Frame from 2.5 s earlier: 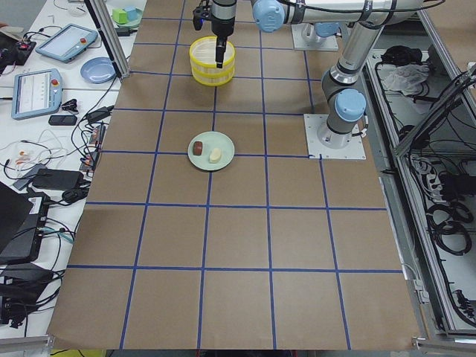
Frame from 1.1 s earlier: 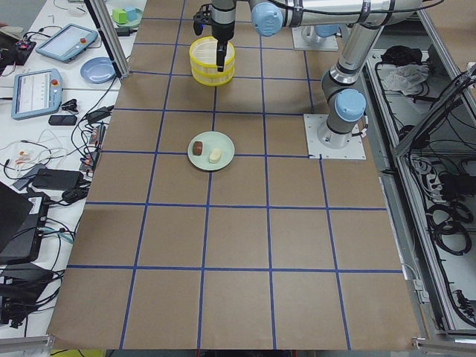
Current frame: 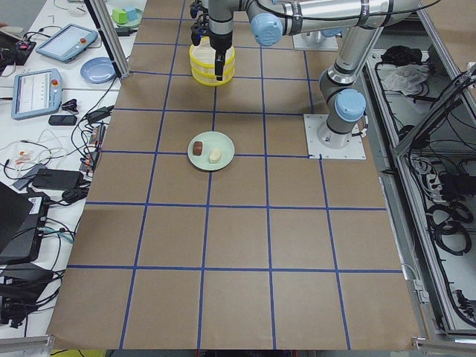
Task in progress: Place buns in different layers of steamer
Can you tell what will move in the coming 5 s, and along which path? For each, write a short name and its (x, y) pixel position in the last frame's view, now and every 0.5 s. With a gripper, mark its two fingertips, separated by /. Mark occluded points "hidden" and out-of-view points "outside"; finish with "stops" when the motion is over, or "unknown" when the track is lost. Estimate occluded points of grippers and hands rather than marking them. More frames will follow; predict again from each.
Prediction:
white bun: (215, 155) (215, 155) (215, 155) (215, 155) (215, 155) (215, 155) (215, 154) (214, 151) (213, 133) (211, 103) (210, 73)
yellow steamer layer: (213, 57) (214, 45) (215, 34) (216, 22) stops
robot's left gripper: (220, 80)/(222, 64) (218, 102)/(224, 85) (214, 120)/(221, 103) (209, 136)/(218, 119) (209, 154)/(218, 137) (208, 161)/(216, 145) (210, 162)/(216, 150) (212, 157)/(214, 153) (207, 139)/(208, 136) (204, 95)/(205, 93) (206, 71)/(206, 69)
robot's right gripper: (215, 44)/(216, 37) (216, 42)/(216, 41) (217, 31)/(217, 30) (217, 8)/(218, 7) stops

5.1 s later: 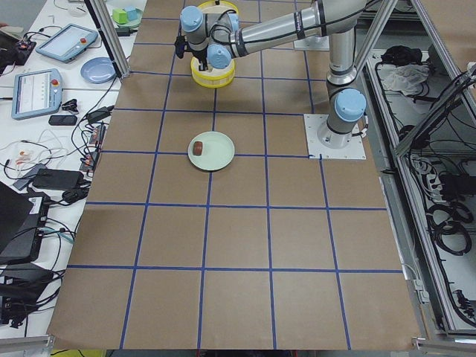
brown bun: (197, 148) (197, 148) (197, 148) (197, 148) (197, 148) (197, 148) (197, 148) (197, 148) (197, 146) (198, 137) (199, 120)
yellow steamer layer: (216, 19) (216, 19) (215, 22) (214, 26) (212, 36) (210, 52) (211, 54) stops
robot's left gripper: (207, 68)/(207, 65) (209, 57)/(209, 54) (209, 61)/(208, 46) (201, 76)/(203, 59) (200, 113)/(207, 97) (203, 142)/(212, 126) (199, 152)/(207, 136) (196, 154)/(204, 138) (197, 154)/(203, 143) (201, 146)/(202, 142) (203, 128)/(204, 126)
robot's right gripper: (218, 5)/(218, 4) (218, 5)/(219, 4) (218, 4)/(218, 3) (217, 9)/(217, 8) (214, 29)/(214, 28) (214, 38)/(215, 37) (216, 40)/(216, 39) stops

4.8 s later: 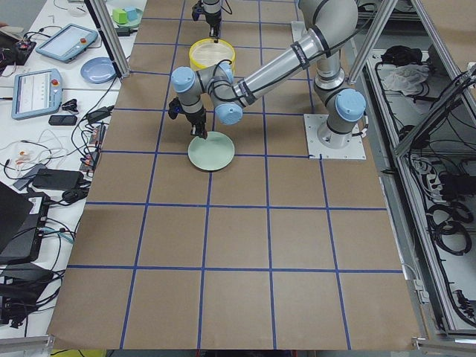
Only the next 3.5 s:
brown bun: (199, 132) (201, 101) (203, 71) (202, 60) (200, 54) (196, 54) stops
robot's left gripper: (203, 137)/(204, 133) (203, 108)/(203, 106) (204, 76)/(204, 74) (206, 51)/(206, 48) (210, 51)/(208, 40) (208, 60)/(206, 42) (204, 68)/(206, 52) (214, 66)/(216, 49)
robot's right gripper: (217, 43)/(217, 42) (216, 44)/(218, 38) (211, 19)/(216, 8) outside outside outside stops

